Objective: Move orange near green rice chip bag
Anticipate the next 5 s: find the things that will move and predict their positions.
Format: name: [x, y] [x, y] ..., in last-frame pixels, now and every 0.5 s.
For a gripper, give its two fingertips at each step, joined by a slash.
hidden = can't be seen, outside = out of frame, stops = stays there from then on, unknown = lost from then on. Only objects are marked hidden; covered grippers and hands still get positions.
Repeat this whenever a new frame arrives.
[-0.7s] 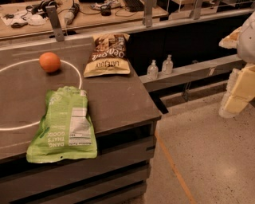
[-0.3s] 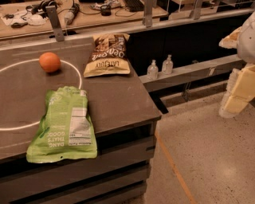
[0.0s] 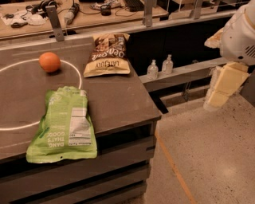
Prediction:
robot gripper: [210, 108]/[206, 44] [174, 97]/[171, 46] [151, 90]/[148, 45] [135, 84]/[135, 43] [121, 79]/[127, 38] [107, 73]/[119, 34] [93, 67]/[110, 33] [82, 65]/[100, 34] [73, 68]/[90, 38] [66, 71]/[81, 40] [59, 72]/[72, 42]

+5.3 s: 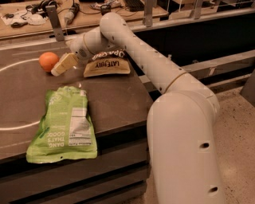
orange: [50, 62] [50, 62] [49, 62] [46, 62] [48, 62] [54, 64] [61, 67] [67, 71] [70, 73] [75, 76] [75, 76]
robot gripper: [54, 73]/[67, 43] [52, 75]/[65, 45] [47, 72]/[55, 50] [42, 68]/[45, 55] [45, 68]/[48, 56] [51, 69]/[54, 57] [58, 72]/[61, 60] [64, 76]/[69, 61] [68, 83]/[77, 60] [71, 83]/[79, 60] [74, 81]/[81, 57]

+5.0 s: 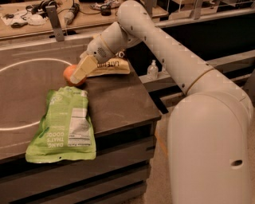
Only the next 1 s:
robot gripper: [74, 81]/[81, 57] [81, 75]/[88, 49] [89, 69]/[94, 41]

